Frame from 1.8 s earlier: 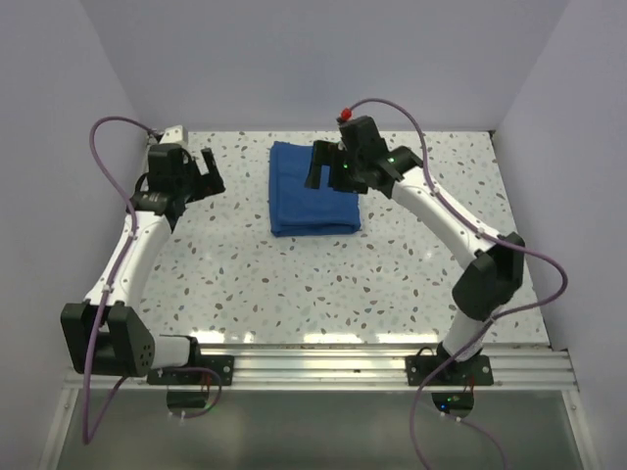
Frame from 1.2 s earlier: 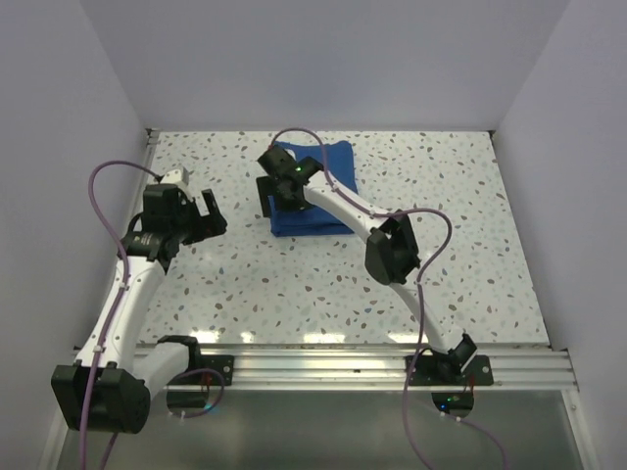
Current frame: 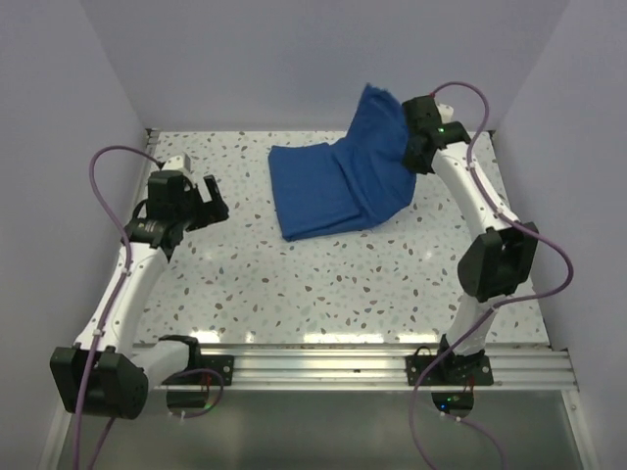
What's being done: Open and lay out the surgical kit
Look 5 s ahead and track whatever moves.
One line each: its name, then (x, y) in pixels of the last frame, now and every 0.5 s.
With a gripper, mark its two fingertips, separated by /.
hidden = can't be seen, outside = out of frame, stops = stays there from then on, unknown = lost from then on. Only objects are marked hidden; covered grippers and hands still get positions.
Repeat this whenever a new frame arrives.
blue surgical drape: (345, 178) (359, 187) (365, 191) (365, 191) (348, 191) (322, 192) stops
robot's left gripper: (195, 218)/(227, 209) (286, 200)/(318, 201) (336, 200)/(361, 203) (351, 217)/(356, 219) (300, 190)/(300, 190) (189, 210)/(222, 203) (196, 228)/(228, 218) (193, 240)/(225, 229) (190, 248)/(222, 237) (188, 253)/(221, 242) (191, 248)/(224, 238)
robot's right gripper: (415, 170)/(416, 170) (441, 191)/(472, 205) (443, 196)/(477, 213) (447, 208)/(481, 225) (438, 196)/(471, 213) (415, 181)/(444, 198) (415, 157)/(437, 173) (415, 147)/(436, 161) (420, 158)/(434, 166) (425, 161)/(426, 161) (422, 165)/(422, 165)

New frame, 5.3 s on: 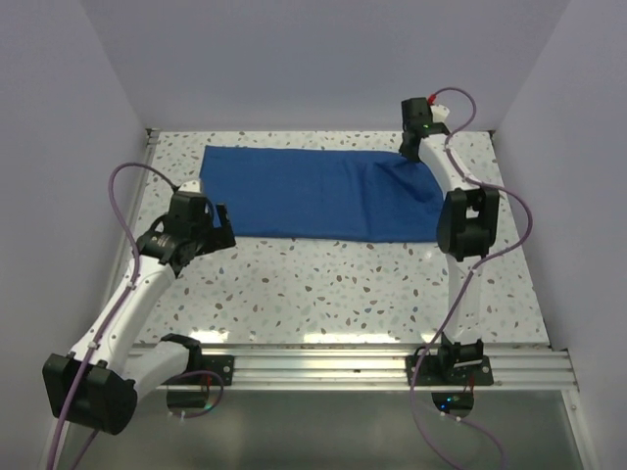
blue surgical drape: (321, 195) (319, 196) (320, 222) (312, 258) (312, 258) (312, 258) (313, 255) (316, 245) (318, 239) stops
robot's left gripper: (196, 246)/(230, 238) (200, 242)/(234, 233) (203, 210)/(235, 194) (224, 217)/(256, 202) (193, 186)/(222, 173) (193, 185)/(218, 175) (213, 181)/(223, 177) (215, 177)/(215, 177) (196, 185)/(210, 176) (208, 158)/(229, 147) (278, 185)/(290, 182)
robot's right gripper: (414, 158)/(415, 158) (366, 191)/(366, 191) (443, 280)/(453, 284) (426, 282)/(462, 294) (416, 231)/(448, 247) (435, 217)/(463, 231) (433, 213)/(442, 219) (425, 184)/(425, 185) (417, 173)/(440, 188) (429, 177)/(456, 194) (418, 210)/(447, 225)

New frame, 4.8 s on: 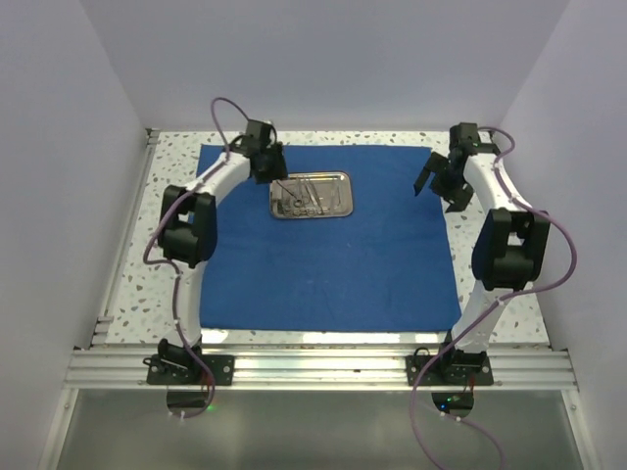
steel instrument tray: (311, 195) (311, 195) (311, 195) (311, 195) (306, 193) (277, 181) (252, 171) stops
steel surgical scissors: (292, 195) (292, 195) (292, 195) (292, 195) (287, 193) (260, 181) (235, 172) stops
steel ring-handled forceps: (296, 202) (296, 202) (296, 202) (296, 202) (291, 199) (263, 187) (238, 177) stops
robot's left gripper: (272, 180)/(286, 177) (274, 186)/(286, 184) (266, 184)/(277, 183) (268, 195)/(272, 194) (267, 191)/(267, 191) (219, 162)/(219, 162) (192, 168)/(215, 162) (202, 169)/(228, 162) (225, 176)/(244, 170) (237, 175)/(239, 175) (235, 174)/(237, 173)
robot's right gripper: (418, 195)/(446, 211) (421, 210)/(450, 225) (420, 214)/(450, 229) (421, 216)/(451, 230) (422, 217)/(452, 231) (423, 222)/(453, 235) (422, 224)/(453, 236) (417, 225)/(447, 237) stops

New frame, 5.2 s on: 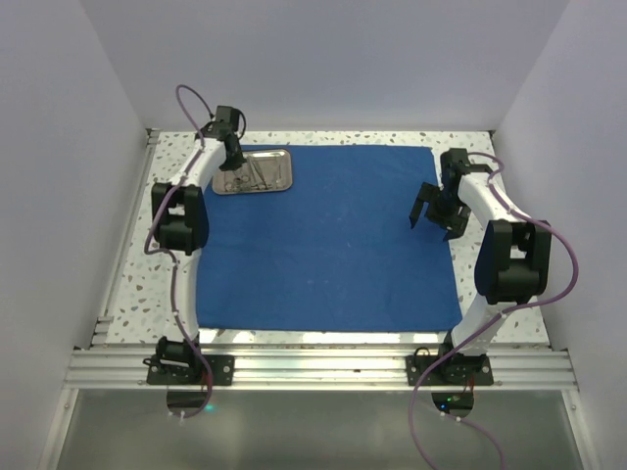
steel surgical scissors: (235, 173) (235, 173) (235, 173) (235, 173) (235, 172) (234, 171) (238, 174) (243, 179) stops
robot's left gripper: (235, 169)/(235, 169) (227, 166)/(235, 164) (226, 168)/(233, 166) (223, 163)/(231, 160) (225, 156)/(229, 153) (229, 156)/(229, 156) (237, 156)/(237, 156) (238, 167)/(238, 167) (236, 171)/(247, 167) (241, 167)/(250, 164) (236, 167)/(243, 165)
robot's right gripper: (414, 227)/(443, 239) (414, 228)/(444, 240) (416, 234)/(446, 247) (416, 242)/(446, 254) (415, 244)/(445, 256) (413, 242)/(443, 254) stops

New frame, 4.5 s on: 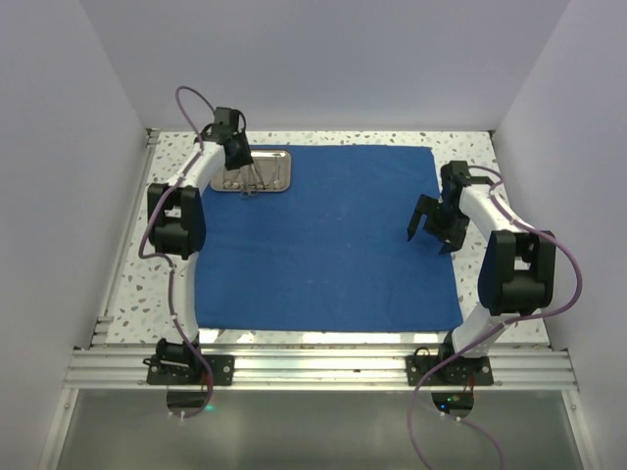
steel surgical scissors: (247, 180) (247, 180) (247, 180) (245, 181) (243, 181) (243, 190) (244, 220) (248, 256) stops
robot's left gripper: (241, 167)/(250, 164) (236, 167)/(243, 165) (241, 177)/(247, 175) (237, 176)/(241, 175) (240, 175)/(241, 175) (246, 179)/(247, 179) (251, 226)/(252, 226) (239, 194)/(260, 191) (232, 178)/(250, 175) (227, 163)/(243, 159) (230, 159)/(244, 156)
robot's right gripper: (410, 239)/(439, 252) (410, 239)/(440, 252) (410, 239)/(440, 252) (410, 239)/(440, 252) (410, 240)/(439, 253) (410, 240)/(439, 253) (410, 242)/(440, 255) (412, 243)/(441, 256) (413, 244)/(443, 257) (416, 246)/(447, 259) (419, 250)/(450, 263)

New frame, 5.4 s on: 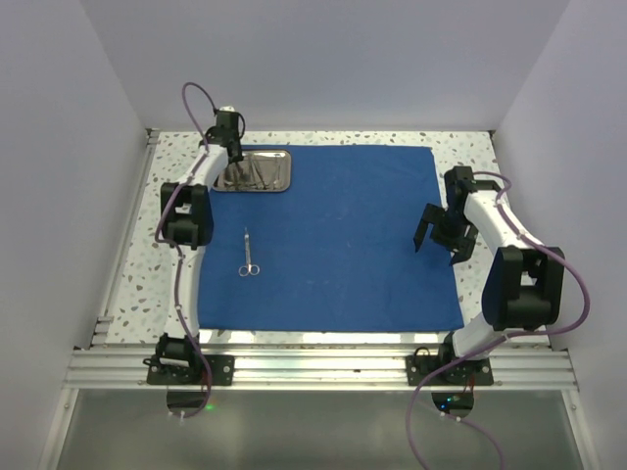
steel ring-handled forceps: (235, 176) (235, 175) (236, 174) (239, 173) (241, 175) (241, 175) (241, 175) (241, 175) (241, 175) (239, 176) (235, 236)
robot's left gripper: (225, 160)/(234, 159) (233, 160)/(233, 160) (234, 159)/(234, 159) (235, 148)/(235, 148) (235, 150)/(235, 150) (230, 170)/(243, 166) (238, 182)/(249, 181) (237, 181)/(246, 180) (244, 179)/(244, 179) (243, 176)/(243, 176) (239, 226)/(239, 226)

